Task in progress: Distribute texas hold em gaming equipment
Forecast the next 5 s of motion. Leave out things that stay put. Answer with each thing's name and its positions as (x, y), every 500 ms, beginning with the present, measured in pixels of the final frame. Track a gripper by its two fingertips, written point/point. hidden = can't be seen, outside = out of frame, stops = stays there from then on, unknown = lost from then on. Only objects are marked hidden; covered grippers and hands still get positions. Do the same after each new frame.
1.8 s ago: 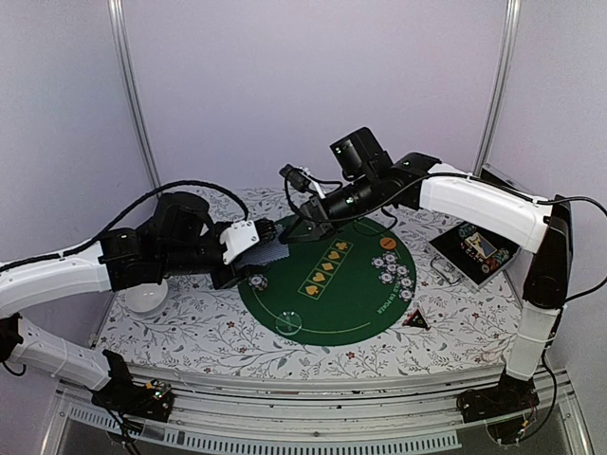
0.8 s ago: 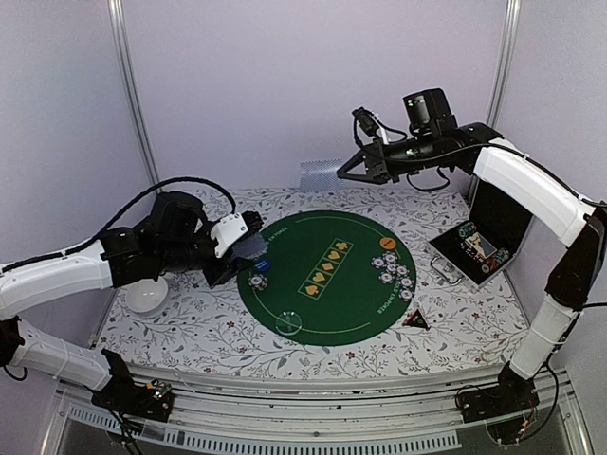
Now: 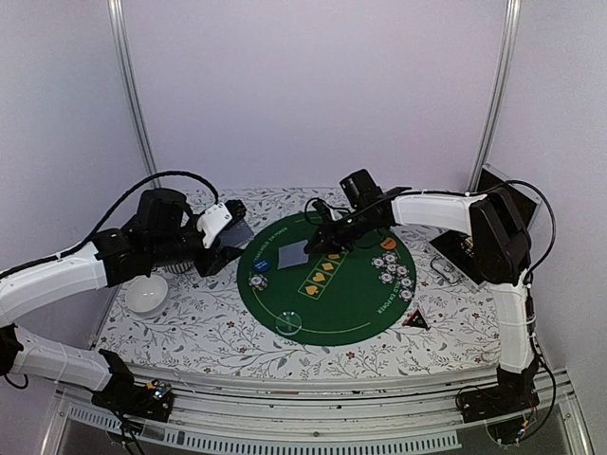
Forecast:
deck of blue-backed cards: (234, 235) (233, 235) (233, 237) (233, 237) (236, 241) (234, 245) stops
blue-backed playing card: (295, 254) (323, 238) (369, 217) (373, 225) (369, 231) stops
blue-backed playing card: (234, 235) (233, 235) (233, 237) (233, 237) (236, 241) (234, 245) (235, 247) (236, 247) (239, 245) (250, 237) (265, 211)
robot's left gripper: (229, 232)/(242, 251) (229, 232)/(241, 252) (229, 234)/(241, 254) (229, 234)/(241, 254) (233, 238)/(244, 259) (235, 244)/(245, 265) stops
robot's right gripper: (306, 252)/(307, 252) (323, 239)/(324, 239) (388, 216)/(388, 216) (383, 226)/(383, 226) (380, 197)/(403, 203) (248, 220)/(259, 214) (241, 235)/(254, 233) (243, 239)/(256, 237) (250, 236)/(252, 235) (259, 226)/(259, 226) (293, 175)/(293, 175)

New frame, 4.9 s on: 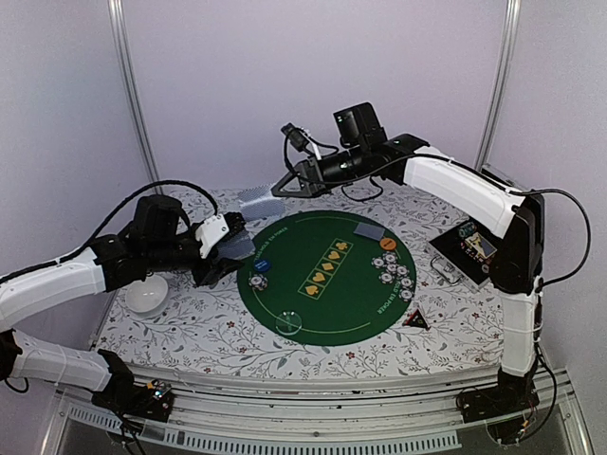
blue-backed playing card: (262, 202) (276, 236) (279, 252) stops
robot's right gripper: (274, 193)/(274, 194) (300, 214)/(301, 215) (283, 233)/(291, 244) (284, 181)/(304, 186) (244, 231)/(255, 230) (238, 231)/(253, 229) (246, 234)/(259, 230) (243, 234)/(256, 230) (250, 234)/(256, 232) (253, 230)/(253, 229) (256, 223)/(256, 223)

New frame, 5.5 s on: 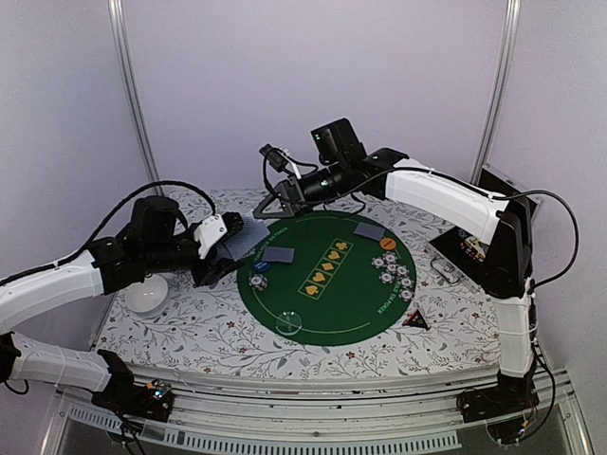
blue-backed playing card: (246, 234) (273, 203) (301, 172) (338, 176) (371, 223) (371, 229) stops
robot's right gripper: (257, 216)/(257, 216) (254, 223)/(256, 224) (270, 202)/(270, 202) (373, 157)/(373, 157) (380, 218)/(380, 218) (381, 212)/(395, 223) (299, 176)/(320, 174) (245, 240)/(256, 238) (241, 244)/(255, 242) (246, 240)/(256, 237) (251, 236)/(253, 236)

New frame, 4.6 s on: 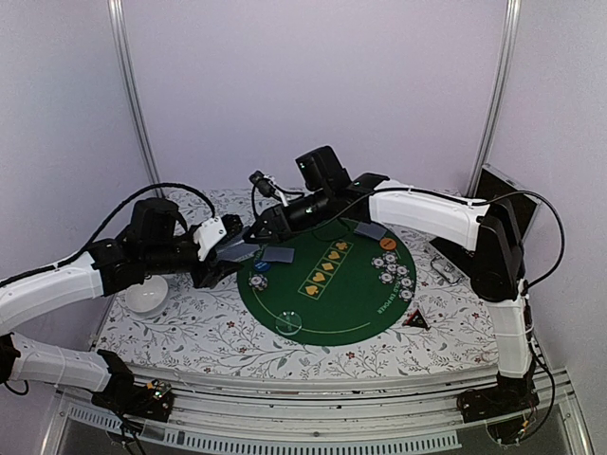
blue-backed playing card: (237, 247) (242, 244) (244, 241) (255, 220) (278, 233) (281, 245) (277, 245) (279, 250) stops
robot's right gripper: (247, 239)/(254, 237) (252, 235)/(254, 235) (255, 231)/(255, 231) (267, 197)/(267, 197) (302, 201)/(302, 201) (289, 238)/(289, 239) (285, 234)/(292, 247) (285, 183)/(307, 196) (245, 225)/(256, 220) (236, 242)/(245, 240) (248, 237)/(255, 236)

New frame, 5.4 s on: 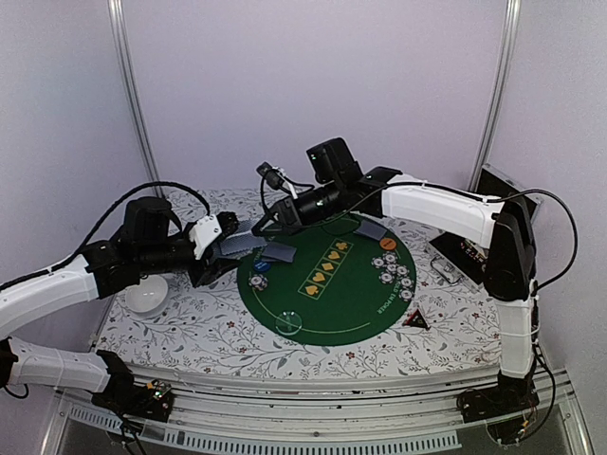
red face card: (242, 238) (255, 220) (298, 225) (297, 258) (303, 286) (303, 291) stops
red number card: hidden (230, 247) (229, 240) (229, 239) (229, 239) (229, 239) (229, 240) (230, 242) (232, 242) (235, 242) (239, 237)
robot's right gripper: (255, 233)/(256, 233) (269, 211)/(269, 211) (319, 190)/(319, 190) (299, 260)/(299, 259) (315, 297)/(315, 297) (312, 303)/(312, 302) (319, 313)/(311, 283) (258, 189)/(274, 155) (238, 226)/(250, 219) (237, 240)/(253, 232) (249, 233)/(256, 229)

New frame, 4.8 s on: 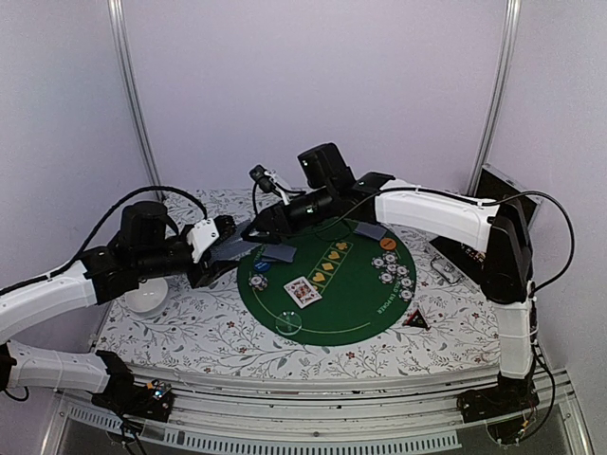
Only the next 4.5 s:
red number card: (236, 243) (245, 227) (269, 220) (316, 227) (315, 274) (312, 277) (307, 280) (299, 283) (307, 281) (315, 279)
robot's right gripper: (245, 236)/(257, 229) (254, 225)/(254, 225) (289, 173)/(289, 173) (319, 225)/(319, 225) (322, 281)/(322, 281) (317, 282)/(317, 281) (311, 287)/(310, 286) (305, 288)/(305, 288) (310, 258)/(310, 257) (322, 283)/(322, 282)

